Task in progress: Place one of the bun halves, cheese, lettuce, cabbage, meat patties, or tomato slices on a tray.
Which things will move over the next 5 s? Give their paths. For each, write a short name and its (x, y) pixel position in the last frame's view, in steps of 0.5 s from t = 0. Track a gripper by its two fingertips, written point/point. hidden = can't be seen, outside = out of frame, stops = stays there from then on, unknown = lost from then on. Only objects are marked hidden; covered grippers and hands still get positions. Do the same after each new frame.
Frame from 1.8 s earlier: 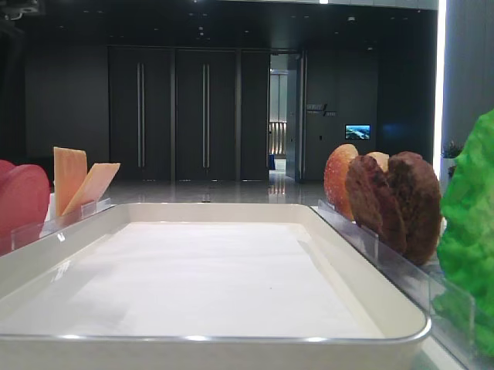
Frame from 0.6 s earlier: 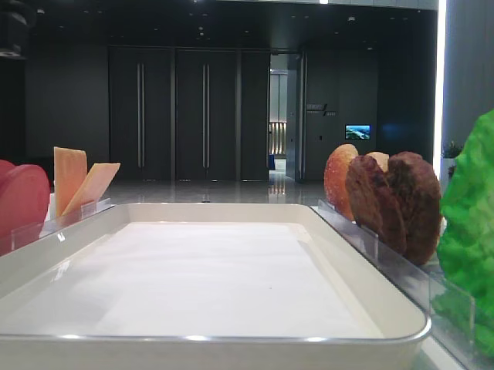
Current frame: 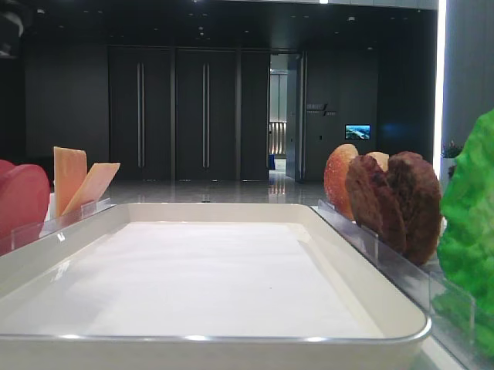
toasted bun half: hidden (3, 116) (62, 129) (121, 141) (181, 153) (185, 197) (180, 222) (171, 242) (162, 262) (152, 282) (151, 286)
robot's left gripper: outside outside outside (111, 72)/(125, 55) (157, 142)/(168, 126) (161, 184)/(173, 168) (155, 205)/(168, 190) (153, 224)/(166, 209) (137, 239)/(160, 215) (82, 247)/(135, 201) (95, 147)/(142, 104)

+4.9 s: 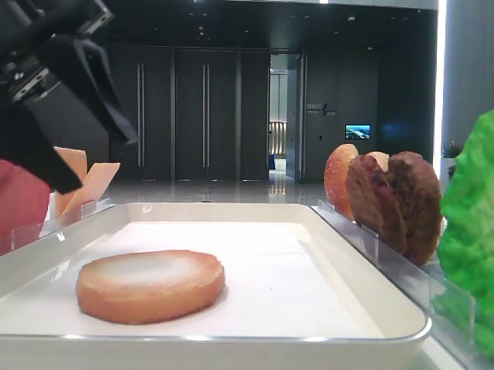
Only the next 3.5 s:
robot's left gripper: (85, 182)/(136, 139) (78, 59)/(119, 18) outside outside stops

